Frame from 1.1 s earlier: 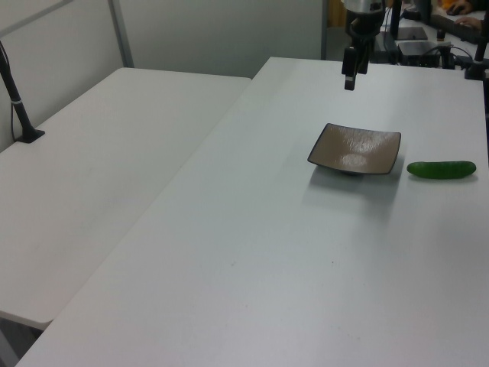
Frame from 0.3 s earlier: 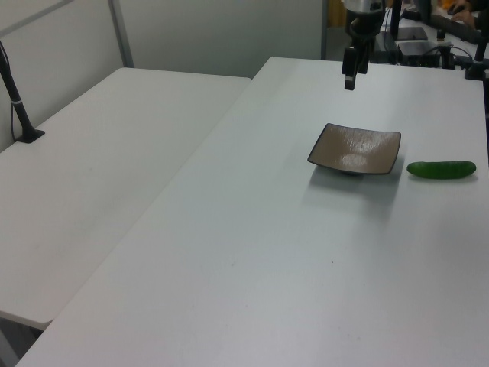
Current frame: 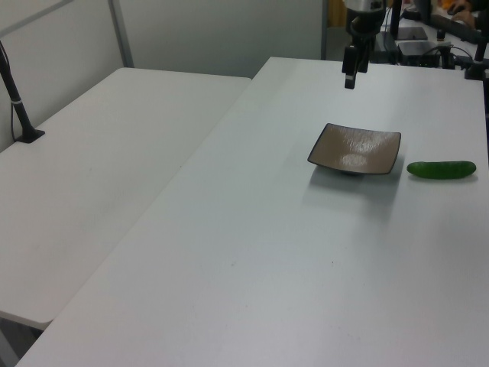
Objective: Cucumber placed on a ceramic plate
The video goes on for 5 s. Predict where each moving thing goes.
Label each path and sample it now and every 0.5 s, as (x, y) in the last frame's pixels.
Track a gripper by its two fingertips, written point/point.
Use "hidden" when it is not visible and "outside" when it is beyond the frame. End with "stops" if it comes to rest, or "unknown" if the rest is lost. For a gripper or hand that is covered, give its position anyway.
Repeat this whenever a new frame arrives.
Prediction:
green cucumber: (442, 170) (442, 170) (442, 170) (442, 170) (442, 170) (442, 170) (445, 166) (431, 137) (397, 122) (366, 141) (357, 152)
gripper: (362, 73)/(350, 89) (383, 70)/(374, 86) (427, 98)/(427, 116) (434, 129)/(435, 148) (435, 151)/(438, 171) (439, 166)/(441, 179) (441, 167)/(443, 176) (434, 131)/(435, 140) (384, 113)/(381, 121) (363, 136)/(358, 144) (361, 125)/(350, 140)

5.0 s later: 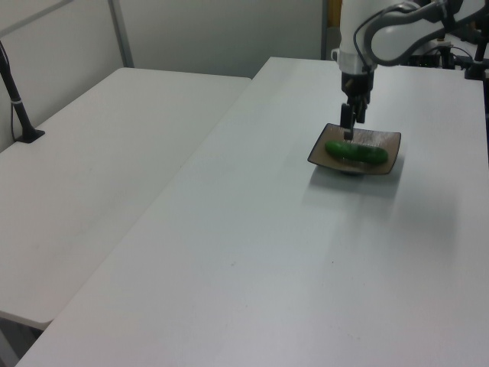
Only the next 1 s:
gripper: (361, 125)/(350, 140) (364, 65)/(349, 78) (370, 69)/(359, 85)

